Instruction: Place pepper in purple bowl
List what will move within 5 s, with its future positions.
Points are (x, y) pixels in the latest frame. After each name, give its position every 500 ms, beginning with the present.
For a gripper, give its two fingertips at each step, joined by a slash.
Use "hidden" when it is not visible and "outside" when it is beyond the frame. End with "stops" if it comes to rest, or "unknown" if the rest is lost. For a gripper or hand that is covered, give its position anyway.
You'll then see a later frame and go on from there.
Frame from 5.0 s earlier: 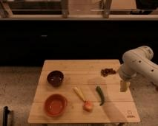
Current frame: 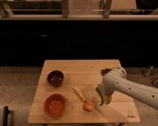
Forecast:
green pepper: (101, 95) (101, 95) (101, 95) (101, 95) (101, 95) (101, 95) (101, 95) (101, 95) (101, 95) (103, 95) (105, 95)
robot's right gripper: (105, 102)/(98, 85) (104, 102)/(97, 86) (103, 104)/(96, 88) (102, 104)/(95, 89) (100, 101)/(96, 92) (102, 101)/(95, 89) (107, 103)/(94, 90) (111, 104)/(95, 95) (111, 102)/(97, 94) (106, 100)/(101, 97) (105, 99)/(104, 99)

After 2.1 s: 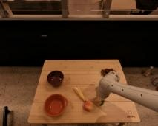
green pepper: (101, 95) (101, 95) (101, 95) (101, 95) (101, 95) (103, 95) (105, 94) (102, 91) (98, 88) (95, 85) (92, 82)
robot's right gripper: (99, 100)/(96, 93) (103, 101)/(95, 88) (107, 103)/(93, 92) (111, 104)/(96, 95) (110, 101)/(98, 95) (105, 99)/(102, 97) (105, 100)/(104, 100) (103, 100)/(102, 99) (104, 96)/(103, 95) (103, 91)/(102, 91) (97, 84)/(96, 84)

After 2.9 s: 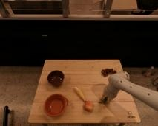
green pepper: (105, 95) (102, 92) (99, 89) (96, 86) (93, 82) (90, 79) (86, 76) (83, 73) (80, 70) (77, 67) (74, 64)
robot's right gripper: (105, 99)/(104, 99) (104, 100)/(103, 99) (104, 97)/(103, 96) (102, 92)/(101, 91) (98, 86)/(97, 85) (94, 81)/(93, 80) (90, 76)/(89, 76) (84, 72)/(83, 72) (80, 70)/(79, 70) (77, 68)/(76, 68) (73, 67)/(72, 67)

